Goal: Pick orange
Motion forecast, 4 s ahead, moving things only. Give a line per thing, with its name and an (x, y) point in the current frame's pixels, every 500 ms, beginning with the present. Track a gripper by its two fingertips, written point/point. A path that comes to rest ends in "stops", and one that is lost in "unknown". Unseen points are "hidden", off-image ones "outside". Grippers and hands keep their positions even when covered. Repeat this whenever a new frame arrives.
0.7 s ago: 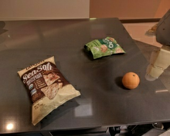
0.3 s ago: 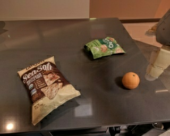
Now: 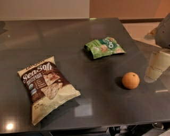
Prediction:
orange: (131, 80) (131, 80) (131, 80) (131, 80) (131, 80) (131, 81) (130, 79) (131, 73) (131, 60)
robot gripper: (148, 81)/(144, 37) (145, 88)/(140, 47) (141, 97)/(136, 56) (139, 101)/(134, 60) (135, 100)/(131, 64) (131, 95)/(128, 70) (128, 88)/(127, 72) (128, 82)/(126, 66) (130, 69)/(127, 53)

